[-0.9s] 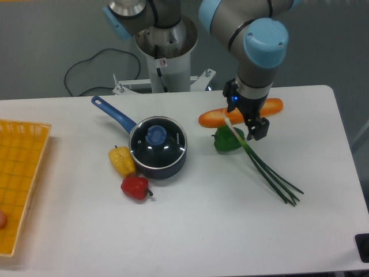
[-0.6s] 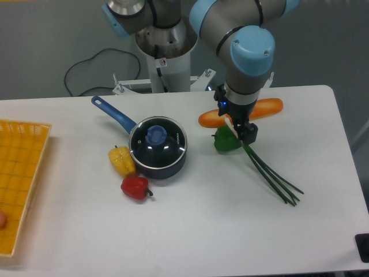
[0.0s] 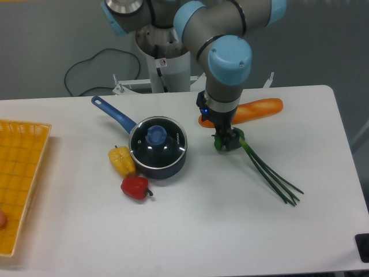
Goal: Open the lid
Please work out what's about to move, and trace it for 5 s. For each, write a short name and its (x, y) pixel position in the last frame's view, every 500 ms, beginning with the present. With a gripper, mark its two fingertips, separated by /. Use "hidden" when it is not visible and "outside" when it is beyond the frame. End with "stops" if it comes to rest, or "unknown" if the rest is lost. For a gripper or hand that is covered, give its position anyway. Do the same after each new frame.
gripper: (224, 147)/(206, 121) (208, 150)/(189, 125) (179, 158)/(159, 135) (182, 154)/(153, 140) (176, 152)/(145, 146) (174, 147)/(144, 140) (172, 143)/(143, 136) (171, 139)/(142, 130) (172, 139)/(143, 131) (172, 140)/(143, 132) (170, 140)/(145, 133)

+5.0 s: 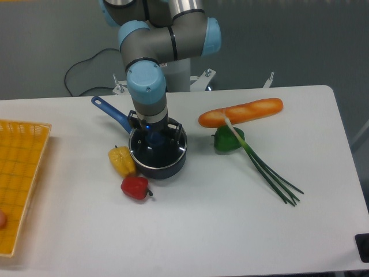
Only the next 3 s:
glass pot lid with blue knob: (158, 143) (159, 143) (159, 145) (165, 150) (175, 155) (197, 162) (202, 166)
gripper: (170, 140)/(145, 133) (168, 140)/(148, 135) (167, 141)/(150, 136) (171, 145)/(154, 140) (183, 152)/(167, 144) (205, 159)/(191, 149) (208, 164)/(193, 154)

